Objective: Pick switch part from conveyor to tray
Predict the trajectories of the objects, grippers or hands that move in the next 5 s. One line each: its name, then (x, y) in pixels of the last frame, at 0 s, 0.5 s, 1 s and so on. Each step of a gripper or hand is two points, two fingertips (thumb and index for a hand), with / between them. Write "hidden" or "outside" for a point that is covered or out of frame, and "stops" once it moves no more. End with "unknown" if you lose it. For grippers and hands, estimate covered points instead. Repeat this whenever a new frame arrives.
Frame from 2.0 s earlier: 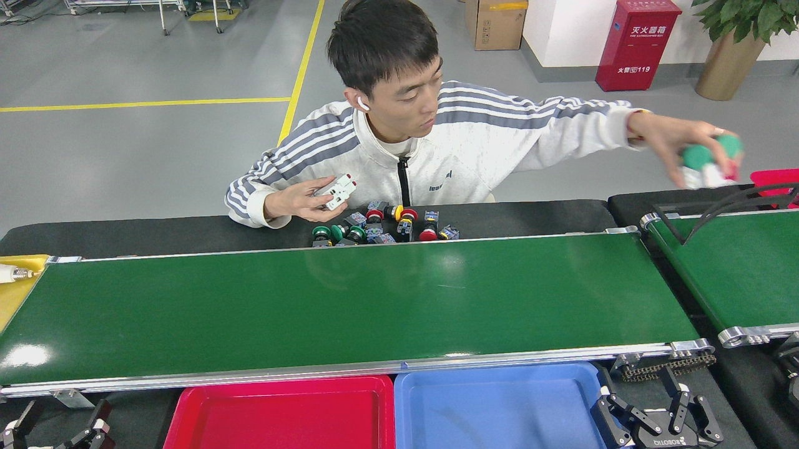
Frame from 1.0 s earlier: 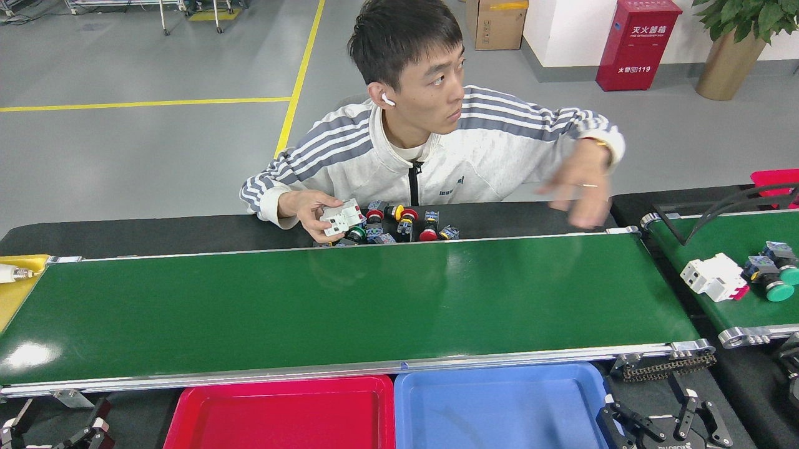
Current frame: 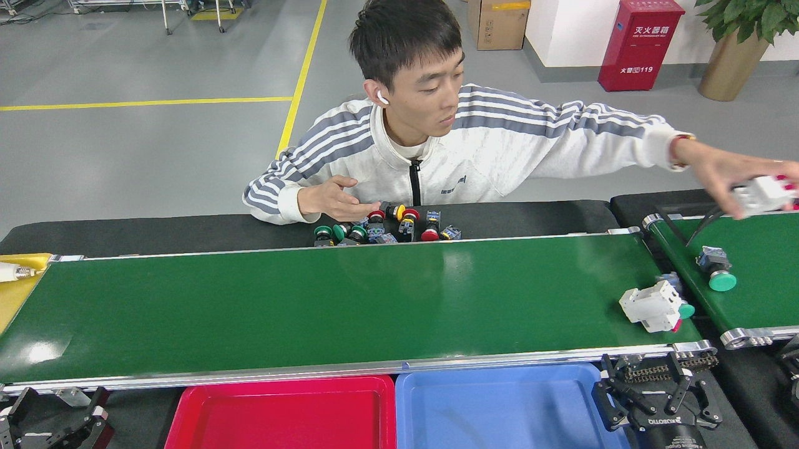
white circuit breaker: (652, 307) (622, 311) (599, 311) (591, 303) (542, 411) (554, 425) hidden hidden hidden (572, 428) (571, 428)
white circuit breaker: (764, 195) (775, 268) (750, 272) (712, 274) (678, 292) (654, 294) (631, 296) (605, 298) (582, 300) (564, 303) (538, 303)
green push button switch: (675, 297) (629, 290) (608, 293) (577, 286) (554, 291) (531, 292) (507, 294) (481, 294) (459, 285) (446, 279) (394, 299)
green push button switch: (717, 268) (663, 280) (623, 283) (599, 281) (574, 282) (551, 285) (528, 285) (502, 286) (484, 279) (467, 279) (418, 295)
red push button switch: (431, 227) (430, 227) (431, 228) (433, 229) (484, 227) (551, 212) (754, 272) (765, 287) (728, 291) (661, 322) (643, 321)
red push button switch: (444, 234) (444, 234) (444, 234) (444, 234) (479, 231) (543, 212) (743, 245) (754, 245) (727, 249) (675, 279) (645, 282)
red push button switch: (408, 223) (407, 223) (408, 223) (424, 229) (494, 228) (550, 215) (726, 256) (724, 262) (684, 268) (654, 259) (632, 259)
red push button switch: (377, 215) (376, 215) (378, 215) (378, 215) (378, 216) (380, 216) (382, 215) (383, 215) (383, 222) (398, 232) (439, 227)
green push button switch: (355, 236) (354, 237) (356, 236) (357, 236) (357, 237) (359, 236) (361, 236) (362, 236) (383, 229) (419, 232) (459, 228)
yellow push button switch: (391, 211) (390, 211) (392, 211) (388, 212) (387, 212) (390, 212) (392, 212) (393, 213) (392, 216) (411, 206) hidden
green push button switch: (323, 237) (323, 237) (326, 236) (326, 236) (326, 236) (328, 236) (330, 236) (331, 236) (332, 235) (341, 233) (341, 233)
red push button switch: (383, 237) (383, 237) (386, 237) (386, 237) (386, 237) (388, 237) (390, 237) (392, 237) (399, 237) (407, 238) (417, 239)
green push button switch: (348, 227) (349, 226) (352, 225) (352, 224) (352, 226) (354, 226) (355, 226) (357, 225) (357, 224) (366, 224) (365, 224)
hand on the left: (357, 182)/(380, 205) (353, 177)/(376, 196) (353, 172)/(372, 187) (374, 179)/(380, 191) (358, 178)/(375, 187) (360, 183)/(371, 191) (363, 189)/(372, 197) (349, 172)/(358, 182) (352, 171)/(360, 183) (378, 191)/(388, 196) (382, 186)/(393, 191)
hand on the right: (742, 216)/(791, 182) (679, 254)/(696, 254) (417, 197)/(411, 223) (416, 220)/(426, 239) (463, 229)/(483, 238) (529, 204)/(550, 219) (715, 240)/(751, 259) (461, 199)/(472, 217) (376, 203)/(380, 222) (414, 215)/(430, 227) (440, 217)/(445, 228)
robot's left gripper: (40, 393)/(106, 394) (41, 396)/(106, 397) (43, 390)/(107, 390) (37, 393)/(102, 393) (33, 399)/(99, 398) (38, 398)/(104, 397) (39, 395)/(104, 395) (39, 387)/(104, 386) (40, 384)/(104, 382) (58, 366)/(120, 366) (55, 369)/(117, 370)
robot's right gripper: (670, 356)/(609, 357) (671, 330)/(614, 328) (605, 303)/(588, 304) (585, 298)/(584, 299) (568, 371)/(518, 390) (618, 349)/(562, 346) (540, 306)/(491, 312) (521, 299)/(474, 307) (502, 281)/(456, 289) (463, 281)/(461, 281) (399, 308)/(388, 314)

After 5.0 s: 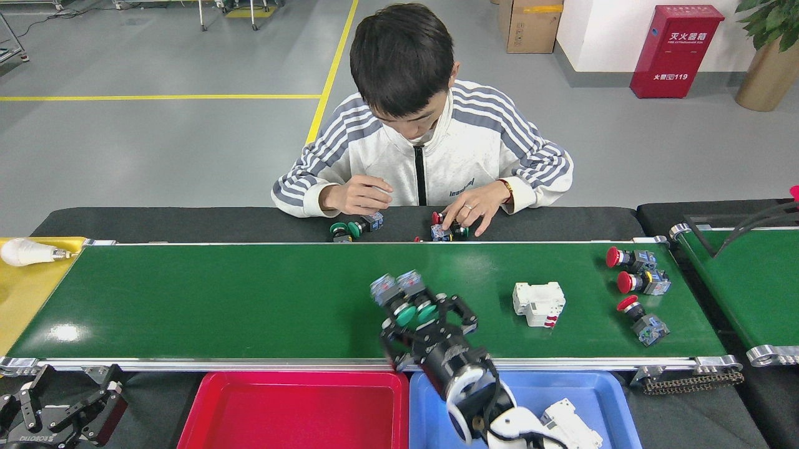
white circuit breaker: (538, 303) (512, 304) (480, 303) (458, 304) (434, 304) (406, 304) (377, 303) (345, 305) (315, 307) (289, 307) (269, 308)
green push button switch: (393, 299) (287, 448) hidden hidden hidden hidden hidden hidden hidden hidden hidden
green push button switch: (417, 296) (341, 422) (323, 428) (325, 428) (327, 428) (328, 427) (319, 430) (299, 439) stops
red push button switch: (643, 321) (614, 322) (581, 319) (557, 320) (534, 320) (492, 333) (382, 387) (330, 437) stops
red push button switch: (644, 282) (619, 283) (588, 281) (566, 283) (543, 284) (516, 283) (488, 283) (456, 283) (427, 283) (402, 283) (374, 284)
red push button switch: (632, 259) (608, 261) (578, 258) (557, 259) (535, 260) (510, 259) (483, 259) (453, 259) (424, 259) (400, 259) (373, 260)
red push button switch: (439, 227) (482, 214) (772, 233) (749, 263) (697, 291) (655, 301) (625, 299) (592, 296) (561, 295) (535, 295) (499, 299)
green push button switch: (459, 228) (496, 213) (758, 230) (759, 255) (747, 271) (723, 280) (690, 288) (661, 289) (630, 287) (604, 289) (577, 288)
yellow push button switch: hidden hidden hidden (388, 178) (390, 212) (409, 229) (428, 229) (508, 224) (687, 212) (750, 251) (729, 266)
green push button switch: (341, 233) (342, 233) (335, 233) (338, 233) (351, 235) (393, 234) (415, 229) (503, 226) (703, 204) (781, 265) (765, 287)
red push button switch: (417, 239) (419, 239) (413, 239) (415, 239) (415, 239) (424, 236) (444, 234) (519, 227) (693, 207) (758, 239) (737, 250)
green push button switch: (365, 224) (368, 223) (361, 224) (364, 224) (342, 232) (330, 237) (328, 237) (324, 237) (321, 239) (326, 239) (414, 220)
hand on the left: (382, 186)/(393, 191) (378, 206)/(382, 211) outside (390, 173)/(395, 166) (395, 197)/(382, 209) (391, 200)/(368, 230) (338, 211)/(310, 229) (336, 236)/(316, 243) (330, 237)/(312, 244) (332, 234)/(315, 243) (405, 208)/(405, 224)
hand on the right: (441, 217)/(446, 228) (473, 219)/(495, 230) (747, 242)/(770, 232) (514, 222)/(525, 226) (415, 227)/(430, 235) (397, 224)/(416, 240) (406, 220)/(427, 239) (486, 222)/(513, 235) (666, 210)/(709, 217) (746, 220)/(786, 219) (512, 198)/(527, 209)
robot's left gripper: (55, 369)/(117, 370) (52, 374)/(114, 374) (53, 380)/(114, 380) (57, 378)/(117, 379) (57, 375)/(117, 376) (58, 376)/(118, 377) (69, 373)/(127, 375) (221, 346)/(272, 361) (263, 334)/(313, 347) (259, 311)/(307, 320) (249, 303)/(296, 308)
robot's right gripper: (398, 310)/(386, 317) (368, 359)/(325, 402) (584, 357)/(526, 351) (581, 350)/(525, 345) (560, 315)/(530, 312) (506, 319)/(505, 319) (391, 372)/(349, 416) (566, 363)/(510, 367) (598, 320)/(543, 314) (556, 294)/(520, 290) (501, 292)/(500, 292)

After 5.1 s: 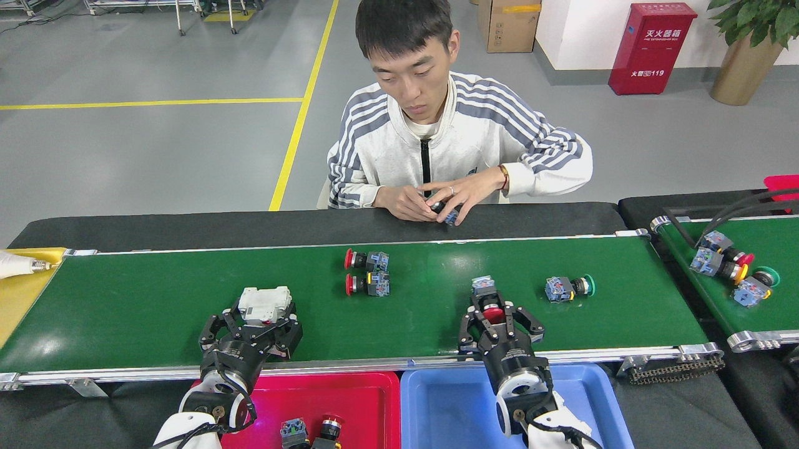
white circuit breaker: (556, 423) (564, 424) (571, 428) (563, 424) (571, 427) (577, 433) (572, 430) (567, 428) (556, 422) (543, 417) (527, 410)
white circuit breaker: (265, 308) (265, 304) (319, 333) (433, 414) (465, 444) (473, 445) (468, 442) (464, 440) (453, 438) (445, 437) (434, 435)
green push button switch: (295, 439) (299, 439) (304, 440) (296, 443) hidden (310, 439) (306, 439) (303, 440) (292, 443) (271, 447) hidden
red push button switch: (327, 437) (333, 435) (337, 436) (330, 439) (336, 439) (343, 436) (339, 435) (335, 436) (325, 438) (315, 441) (305, 445)
red push button switch: (367, 284) (345, 285) (327, 284) (292, 287) (275, 286) (261, 281) (230, 283) (199, 284) (160, 292) (129, 297) (105, 300)
red push button switch: (366, 261) (346, 261) (329, 261) (293, 263) (278, 262) (266, 258) (236, 259) (206, 261) (166, 269) (124, 280) (74, 297)
red push button switch: (488, 301) (362, 364) (323, 394) (315, 398) (322, 397) (329, 393) (325, 393) (322, 393) (310, 397) (296, 400) (278, 406)
green push button switch: (569, 288) (547, 291) (530, 295) (494, 293) (477, 294) (461, 296) (428, 295) (396, 294) (358, 296) (318, 299) (271, 309)
yellow push button switch: (719, 266) (671, 300) (646, 315) (610, 311) (593, 314) (575, 316) (545, 301) (523, 297) (450, 312) (316, 378) (241, 433)
green push button switch: (755, 286) (716, 294) (675, 300) (641, 298) (623, 301) (608, 307) (572, 298) (546, 298) (471, 312) (369, 363) (331, 409)
red push button switch: (727, 248) (715, 272) (693, 295) (649, 292) (633, 297) (620, 302) (596, 296) (562, 284) (517, 275) (476, 273) (431, 275)
green push button switch: (444, 213) (615, 186) hidden (765, 271) (743, 279) (664, 281) (618, 280) (588, 275) (551, 266) (511, 262) (466, 262)
hand on the left: (431, 200)/(437, 217) (427, 204)/(432, 217) (417, 205)/(412, 215) (345, 203)/(321, 208) (348, 205)/(331, 207) (369, 191)/(349, 197) (365, 183)/(345, 191) (381, 202)/(369, 208) (381, 206)/(372, 211) (364, 208)/(354, 213) (338, 211)/(329, 216)
hand on the right: (422, 188)/(428, 205) (664, 194)/(687, 201) (689, 198)/(711, 201) (491, 200)/(502, 206) (507, 202)/(514, 207) (514, 206)/(526, 210) (499, 206)/(510, 210) (449, 205)/(458, 210) (435, 205)/(445, 210) outside outside
robot's left gripper: (252, 300)/(284, 303) (275, 280)/(277, 280) (298, 305)/(301, 307) (423, 393)/(463, 442) (292, 325)/(341, 347) (157, 331)/(211, 341) (183, 286)/(232, 288) (177, 285)/(225, 284) (129, 308)/(180, 302) (110, 304)/(162, 294) (81, 316)/(127, 302)
robot's right gripper: (478, 298)/(476, 298) (370, 361)/(329, 406) (527, 354)/(474, 370) (664, 367)/(602, 362) (643, 356)/(585, 352) (602, 326)/(548, 323) (590, 302)/(539, 301) (529, 288)/(523, 289) (455, 284)/(454, 284) (327, 355)/(283, 400) (439, 298)/(390, 320)

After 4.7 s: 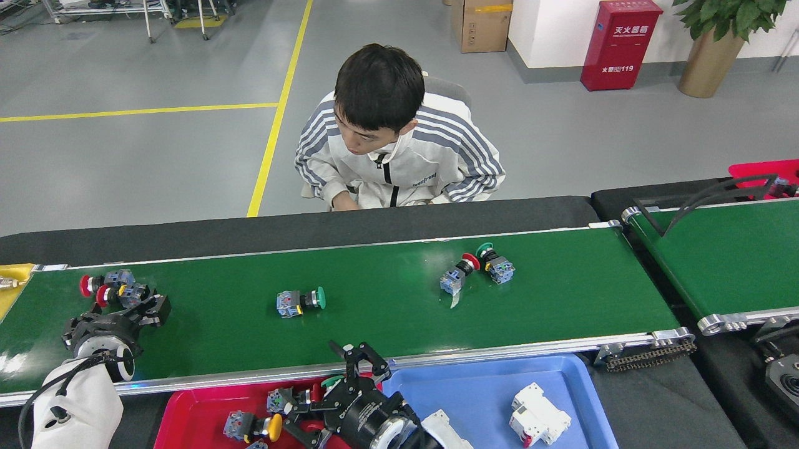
white circuit breaker: (539, 415) (518, 406) (519, 406) (534, 413) (539, 416) (537, 416) (534, 415) (529, 412) (524, 409) (542, 418) (547, 420)
white circuit breaker: (444, 437) (426, 434) (426, 434) (438, 437) (442, 439) (440, 439) (438, 439) (433, 438) (429, 437) (444, 439) (448, 440)
red push button switch: (312, 443) (299, 447) (300, 448) (312, 448) (322, 448) (322, 448) (320, 448) (315, 448) (311, 448) (326, 448) (331, 448)
red push button switch: (122, 296) (91, 303) (90, 305) (153, 332) (257, 424) (276, 444) (276, 446) (270, 447) (265, 448) (286, 446) (293, 446)
red push button switch: (107, 283) (46, 308) (22, 310) (22, 298) (7, 293) hidden hidden hidden hidden hidden (1, 291)
red push button switch: (290, 400) (269, 411) (268, 412) (281, 407) (285, 406) (283, 407) (281, 408) (275, 411) (270, 413) (289, 404) (293, 403)
green push button switch: (301, 302) (246, 315) (217, 319) (210, 314) (188, 315) (156, 320) (122, 325) (82, 334) (54, 340) (146, 324) (209, 419)
yellow push button switch: (253, 427) (231, 439) (229, 440) (242, 435) (246, 434) (244, 435) (241, 436) (235, 437) (230, 440) (249, 431) (256, 428)
green push button switch: (336, 399) (326, 417) (327, 419) (340, 418) (344, 418) (342, 419) (340, 419) (335, 420) (330, 420) (348, 417) (353, 417)
red push button switch: (459, 273) (406, 276) (381, 279) (375, 281) (356, 285) (327, 288) (296, 292) (259, 297) (227, 302) (223, 297) (204, 296)
green push button switch: (494, 262) (442, 263) (419, 266) (414, 269) (396, 271) (367, 274) (337, 277) (302, 282) (272, 287) (268, 283) (249, 283)
hand on the left: (358, 208)/(348, 213) (321, 213)/(313, 218) (317, 213)/(310, 219) (337, 209)/(330, 214) (347, 208)/(339, 213) outside outside outside outside outside outside
robot's left gripper: (103, 306)/(153, 295) (76, 316)/(113, 304) (71, 319)/(104, 308) (139, 331)/(177, 333) (227, 419)/(272, 446) (35, 445)/(101, 435) (45, 355)/(104, 354) (47, 345)/(100, 338) (37, 345)/(88, 333) (150, 311)/(174, 314) (213, 389)/(258, 412)
robot's right gripper: (340, 338)/(294, 380) (503, 301)/(453, 316) (572, 300)/(520, 307) (613, 299)/(558, 301) (620, 301)/(563, 303) (619, 311)/(563, 312) (612, 311)/(557, 313) (610, 312)/(555, 315) (596, 313)/(542, 320) (599, 310)/(545, 316) (602, 329)/(547, 335)

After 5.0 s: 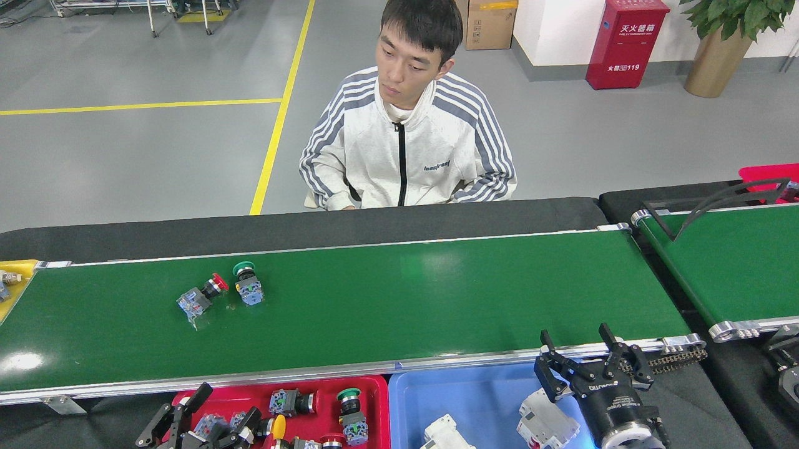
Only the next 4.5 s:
white circuit breaker: (547, 420) (544, 420) (536, 415) (516, 408) (498, 402) (496, 400) (526, 412) (535, 415) stops
white circuit breaker: (448, 440) (447, 440) (438, 439) (421, 438) (407, 437) (407, 437) (431, 438) (438, 439) stops
red push button switch: (331, 448) (328, 448) (320, 448) (305, 448) hidden hidden (317, 448) stops
red push button switch: (293, 403) (291, 404) (282, 407) (261, 416) (243, 426) (242, 427) (272, 412) (281, 408) stops
yellow push button switch: (256, 428) (255, 429) (246, 433) (227, 443) hidden (210, 448) (237, 437) (244, 434) (253, 425) (255, 423)
green push button switch: (353, 417) (351, 417) (342, 418) (324, 423) (306, 428) (306, 427) (333, 420) (341, 419) stops
red push button switch: (202, 296) (171, 299) (131, 308) (69, 329) (16, 351) (11, 351) (113, 352) (183, 414) (181, 443) (178, 445)
green push button switch: (247, 283) (217, 286) (179, 293) (120, 311) (62, 335) (57, 334) (111, 299) (105, 292) (79, 295) (51, 297)
robot's left gripper: (208, 389)/(253, 410) (22, 404)/(86, 399) (13, 350)/(73, 349) (31, 352)/(82, 350) outside/(35, 354) outside/(33, 347) (114, 336)/(147, 344) (173, 397)/(219, 423) (63, 407)/(127, 406) (28, 424)/(96, 419)
robot's right gripper: (602, 328)/(547, 335) (599, 331)/(544, 337) (599, 327)/(544, 335) (585, 324)/(531, 334) (557, 324)/(506, 339) (555, 325)/(504, 340) (596, 320)/(542, 330) (610, 326)/(555, 333) (610, 327)/(556, 334) (611, 336)/(556, 343)

